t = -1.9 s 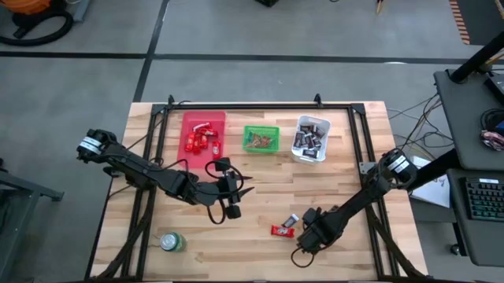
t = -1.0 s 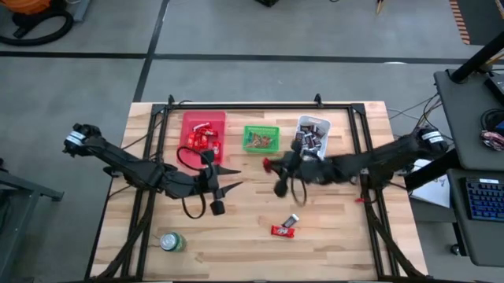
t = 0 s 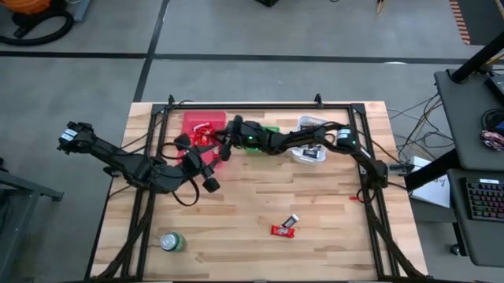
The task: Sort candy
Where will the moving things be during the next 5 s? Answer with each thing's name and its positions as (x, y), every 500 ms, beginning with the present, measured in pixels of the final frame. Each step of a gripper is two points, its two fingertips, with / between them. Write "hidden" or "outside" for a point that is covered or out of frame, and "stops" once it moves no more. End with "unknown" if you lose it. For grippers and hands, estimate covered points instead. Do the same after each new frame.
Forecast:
red wrapped candy: (214, 137) (209, 143) (209, 145) (208, 147) (208, 149) (208, 149) (208, 149) (208, 149) (208, 149) hidden hidden
red KitKat bar: (283, 231) (283, 231) (283, 231) (283, 231) (283, 231) (283, 231) (284, 229) (282, 227) (263, 198) hidden (190, 149)
robot's left gripper: (220, 145)/(224, 152) (205, 138)/(210, 144) (219, 162)/(223, 168) (246, 199)/(248, 206) (273, 226)/(274, 238) (280, 229)/(280, 241) (277, 226)/(278, 234) (278, 230)/(278, 230) (265, 208)/(265, 208) (221, 150)/(221, 150) (194, 140)/(195, 140)
robot's right gripper: (213, 133)/(214, 130) (208, 137)/(212, 130) (213, 152)/(214, 144) (262, 197)/(261, 190) (297, 233)/(296, 225) (308, 240)/(306, 232) (305, 231)/(304, 223) (307, 237)/(306, 229) (307, 236)/(306, 229) (306, 230)/(306, 225) (306, 230)/(305, 225)

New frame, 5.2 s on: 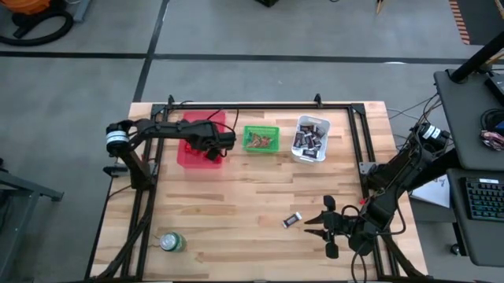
robot's left gripper: (193, 138)/(195, 140) (225, 152)/(230, 158) (260, 211)/(263, 219) (260, 212)/(264, 219) (260, 212)/(264, 219) (255, 204)/(259, 211) (244, 196)/(246, 200) (238, 194)/(238, 195) (257, 198)/(257, 198) (278, 214)/(278, 214) (277, 218)/(277, 218)
robot's right gripper: (306, 230)/(305, 225) (304, 222)/(304, 215) (298, 224)/(298, 214) (296, 223)/(296, 212) (292, 223)/(292, 213) (290, 219)/(290, 219) (287, 208)/(287, 208) (299, 170)/(299, 170) (311, 209)/(311, 209) (301, 211)/(303, 209) (293, 222)/(299, 215)

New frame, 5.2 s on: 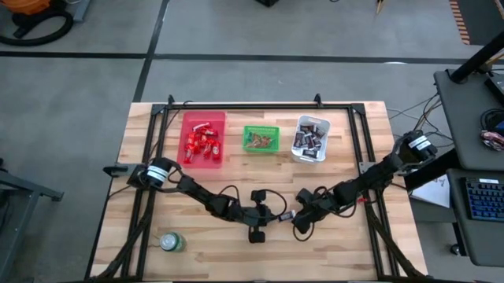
brown and silver chocolate bar: (287, 216) (287, 217) (287, 218) (290, 202) (294, 182) (307, 147) (308, 139) stops
robot's left gripper: (276, 218)/(276, 218) (275, 218)/(275, 218) (274, 218)/(274, 218) (274, 219)/(274, 219) (263, 201)/(263, 201) (239, 164)/(239, 164) (208, 160)/(208, 160) (197, 165)/(197, 165) (187, 142)/(187, 142) stops
robot's right gripper: (292, 222)/(298, 214) (282, 222)/(288, 215) (283, 220)/(286, 215) (284, 212)/(284, 212) (288, 189)/(288, 189) (314, 141)/(314, 141) (312, 137)/(317, 133) (299, 160)/(300, 154) (306, 160)/(307, 157) (306, 160)/(307, 158) (315, 159)/(316, 156)

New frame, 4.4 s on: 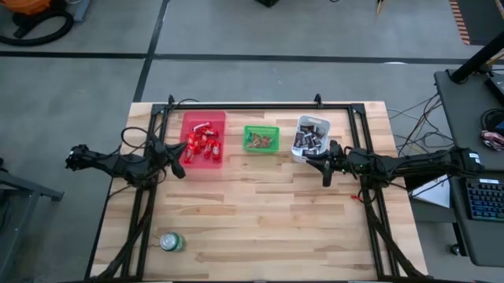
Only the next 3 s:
robot's right gripper: (306, 160)/(307, 158) (311, 158)/(312, 156) (319, 176)/(319, 172) (318, 172)/(318, 169) (318, 167)/(317, 164) stops

